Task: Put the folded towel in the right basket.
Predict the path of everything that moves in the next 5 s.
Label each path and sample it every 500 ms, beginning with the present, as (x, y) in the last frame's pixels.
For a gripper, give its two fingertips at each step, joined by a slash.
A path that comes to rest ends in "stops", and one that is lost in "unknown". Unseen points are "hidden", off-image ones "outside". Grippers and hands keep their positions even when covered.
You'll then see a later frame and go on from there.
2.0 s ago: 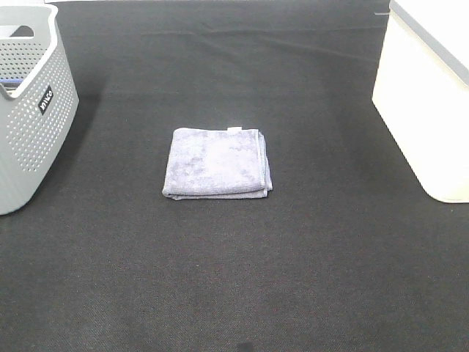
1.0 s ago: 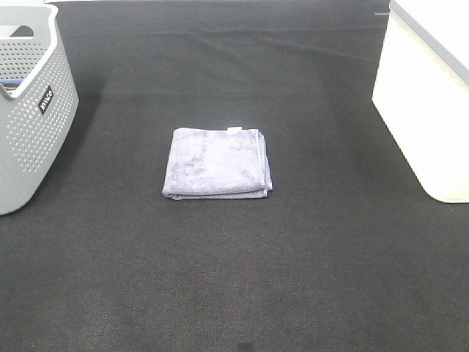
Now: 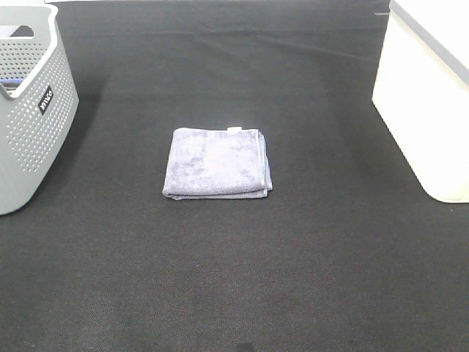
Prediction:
black robot gripper: outside outside outside outside outside outside outside outside outside (300, 67)/(347, 73) (268, 107)/(308, 121)

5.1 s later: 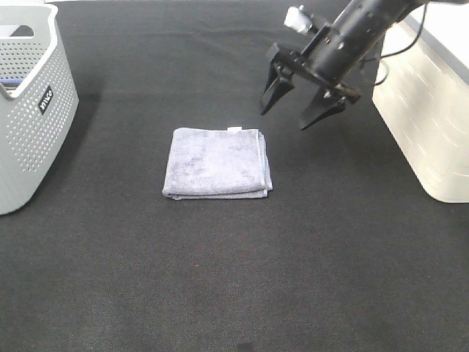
folded lavender towel: (218, 164) (218, 164) (217, 164) (217, 164) (229, 138) (269, 50) (387, 4) hidden hidden hidden hidden
black robot gripper: (262, 114)/(301, 129) (256, 132)/(294, 147) (251, 148)/(273, 156) (245, 164)/(251, 164) (254, 129)/(258, 130) (287, 24)/(292, 25) outside outside outside outside outside

